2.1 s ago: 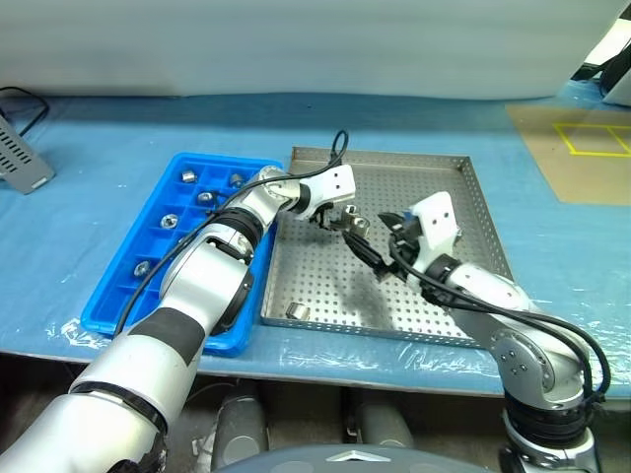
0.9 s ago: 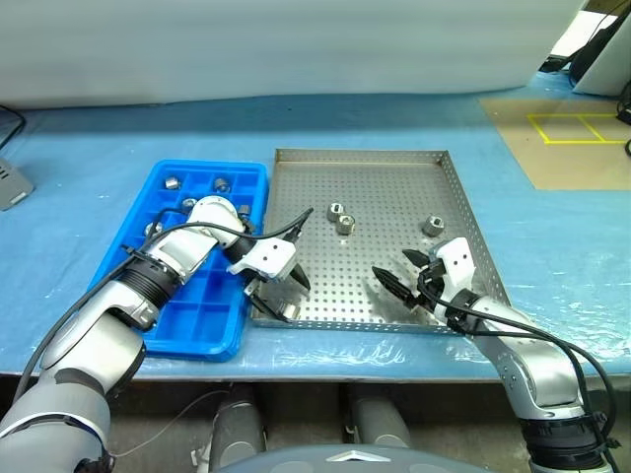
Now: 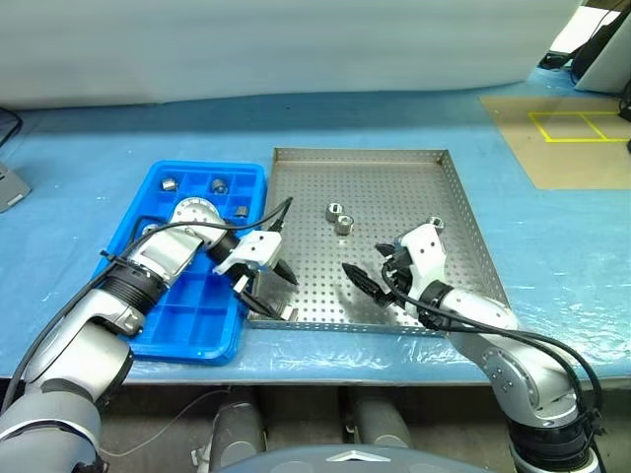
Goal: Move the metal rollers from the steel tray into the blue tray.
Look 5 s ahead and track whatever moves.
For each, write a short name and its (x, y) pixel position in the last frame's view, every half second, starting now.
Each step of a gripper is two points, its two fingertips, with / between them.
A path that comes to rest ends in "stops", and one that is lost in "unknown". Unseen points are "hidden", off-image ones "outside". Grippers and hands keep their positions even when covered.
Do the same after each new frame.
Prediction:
metal roller: (286, 312) (287, 310) (288, 309) (287, 310) (286, 310) (283, 309) (283, 309) (283, 309) (277, 309) (269, 305) (274, 303)
left gripper: (298, 284)/(279, 318) (303, 287)/(286, 319) (306, 300)/(292, 335) (309, 286)/(300, 322) (307, 267)/(302, 302) (294, 274)/(284, 308) (296, 281)/(287, 315) (293, 282)/(284, 316) (290, 293)/(284, 305) (294, 266)/(289, 282) (319, 172)/(324, 185)
right gripper: (342, 263)/(375, 245) (337, 274)/(370, 254) (336, 274)/(369, 253) (338, 277)/(370, 256) (339, 280)/(371, 258) (341, 278)/(372, 256) (343, 280)/(374, 258) (342, 286)/(373, 263) (342, 287)/(373, 264) (342, 287)/(373, 263) (338, 285)/(368, 261)

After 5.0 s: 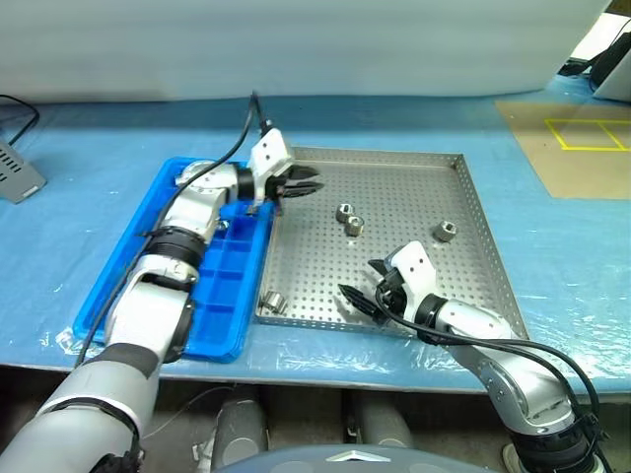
metal roller: (345, 213) (341, 212) (338, 212) hidden hidden hidden (324, 210) hidden hidden hidden (332, 222)
metal roller: (354, 226) (351, 225) (348, 224) (344, 225) (341, 226) (335, 222) (332, 223) (334, 221) (338, 227) (341, 230) (343, 226)
left gripper: (319, 172)/(324, 185) (338, 182)/(347, 197) (353, 192)/(367, 209) (352, 203)/(362, 222) (351, 213)/(357, 231) (343, 204)/(353, 224) (337, 186)/(349, 207) (338, 205)/(354, 228) (340, 215)/(352, 240) (342, 219)/(351, 237) (344, 216)/(354, 232)
right gripper: (338, 285)/(368, 261) (339, 285)/(369, 263) (339, 286)/(371, 266) (341, 288)/(373, 268) (343, 290)/(375, 270) (345, 288)/(377, 267) (332, 270)/(364, 246) (330, 273)/(361, 250) (336, 278)/(367, 256) stops

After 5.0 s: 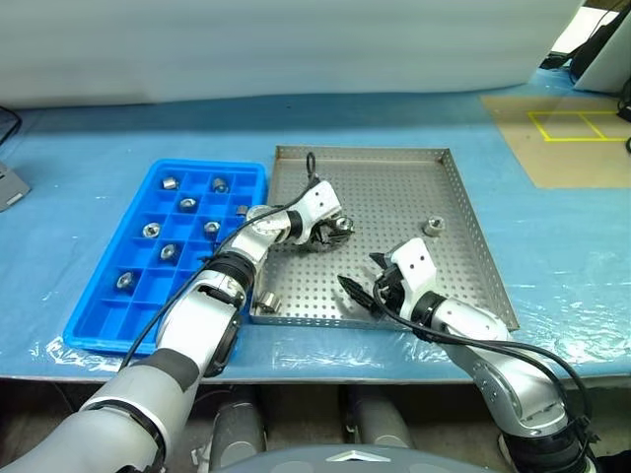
metal roller: (332, 222) (325, 208) (336, 211) (346, 212) (356, 214) (363, 217) (363, 215) (355, 205) (345, 200) (345, 196) (345, 191)
metal roller: (343, 226) (336, 206) (344, 202) (354, 201) (365, 205) (373, 208) (375, 204) (372, 193) (367, 187) (367, 182) (367, 177)
left gripper: (344, 216)/(354, 232) (329, 195)/(345, 210) (342, 192)/(350, 198) (351, 187)/(357, 195) (360, 191)/(366, 199) (368, 197)/(375, 204) (363, 195)/(372, 200) (344, 183)/(354, 187) (331, 176)/(346, 184) (337, 177)/(352, 190) (344, 177)/(358, 197)
right gripper: (337, 276)/(370, 254) (332, 261)/(365, 237) (342, 231)/(375, 210) (343, 222)/(377, 202) (347, 220)/(381, 201) (353, 219)/(381, 203) (354, 212)/(378, 199) (352, 196)/(373, 189) (347, 187)/(367, 183) (347, 182)/(367, 179) (348, 177)/(367, 174)

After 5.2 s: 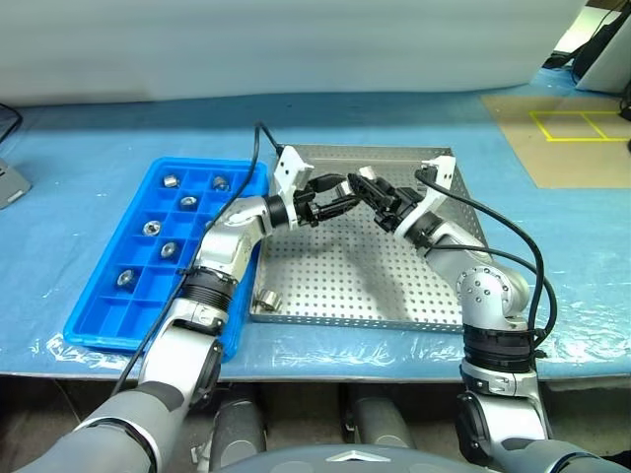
metal roller: (345, 189) (342, 187) (340, 182) (339, 180) (342, 186) (345, 194) (344, 192) (345, 191) (346, 186) (346, 181) (337, 203)
metal roller: (367, 175) (364, 172) (363, 169) (363, 168) (366, 174) (366, 180) (365, 179) (367, 178) (367, 173) (367, 168) (384, 189)
left gripper: (346, 177)/(360, 199) (344, 180)/(360, 199) (343, 179)/(356, 194) (342, 184)/(353, 192) (338, 194)/(347, 201) (336, 191)/(344, 208) (344, 181)/(353, 202) (349, 177)/(358, 199) (350, 173)/(359, 194) (351, 169)/(360, 188) (343, 192)/(350, 211)
right gripper: (348, 174)/(367, 172) (344, 171)/(364, 169) (342, 168)/(363, 166) (342, 167)/(363, 165) (346, 173)/(366, 171) (348, 179)/(367, 177) (348, 179)/(366, 176) (349, 177)/(368, 175) (349, 173)/(368, 170) (349, 169)/(369, 165) (366, 190)/(386, 185)

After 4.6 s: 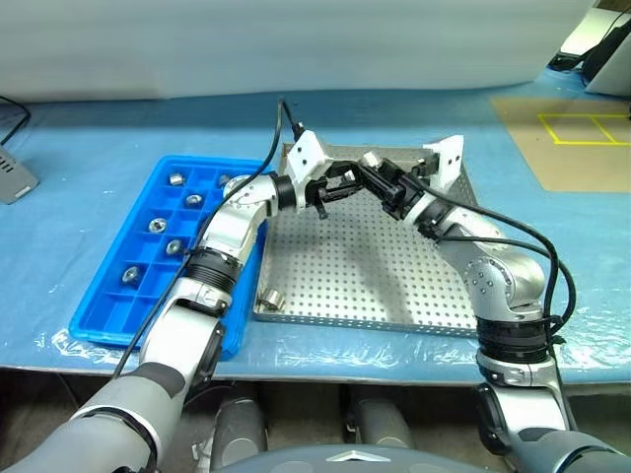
metal roller: (272, 299) (272, 299) (271, 300) (271, 300) (272, 300) (270, 300) (272, 299) (278, 296) (283, 294) stops
metal roller: (349, 177) (334, 210) (321, 236) (331, 224) hidden (326, 235) (327, 235) hidden hidden hidden (353, 236)
metal roller: (371, 162) (388, 196) (400, 228) (397, 247) (396, 255) (378, 240) (332, 227) (283, 227) (245, 236) (238, 242) (250, 244)
left gripper: (354, 165)/(363, 184) (340, 199)/(347, 217) (328, 228)/(335, 244) (341, 212)/(347, 230) (341, 204)/(351, 229) (316, 182)/(331, 208) (274, 179)/(293, 200) (233, 190)/(255, 208) (212, 198)/(234, 214) (212, 200)/(235, 215) (234, 194)/(256, 211)
right gripper: (352, 164)/(374, 158) (370, 196)/(389, 192) (383, 229)/(400, 224) (380, 248)/(397, 243) (379, 256)/(397, 251) (361, 242)/(380, 234) (317, 233)/(337, 220) (271, 236)/(287, 219) (233, 248)/(249, 228) (224, 254)/(241, 232) (259, 218)/(274, 196)

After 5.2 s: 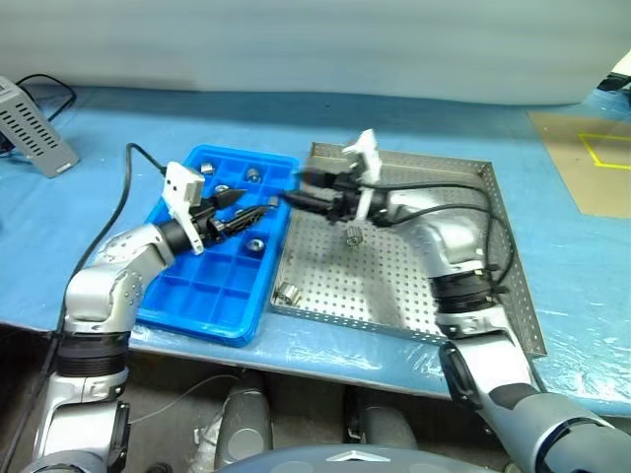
metal roller: (288, 294) (277, 297) (272, 298) stops
metal roller: (353, 236) (337, 235) (330, 234) (331, 234) (329, 234) (329, 238) (326, 231) (322, 193) (319, 193) (321, 194) (317, 198)
metal roller: (255, 246) (242, 252) hidden hidden hidden hidden (232, 256) stops
left gripper: (246, 190)/(267, 208) (334, 192)/(351, 216) (326, 219)/(339, 242) (334, 223)/(349, 247) (332, 220)/(343, 239) (316, 202)/(329, 220) (287, 184)/(301, 198) (273, 200)/(285, 214) (270, 191)/(283, 205) (269, 193)/(282, 206) (269, 197)/(284, 211)
right gripper: (280, 195)/(295, 173) (360, 200)/(383, 187) (376, 205)/(401, 196) (377, 233)/(401, 222) (373, 259)/(396, 246) (342, 269)/(365, 253) (318, 254)/(340, 236) (335, 220)/(357, 204) (346, 182)/(371, 167) (316, 179)/(338, 166) (295, 194)/(314, 180)

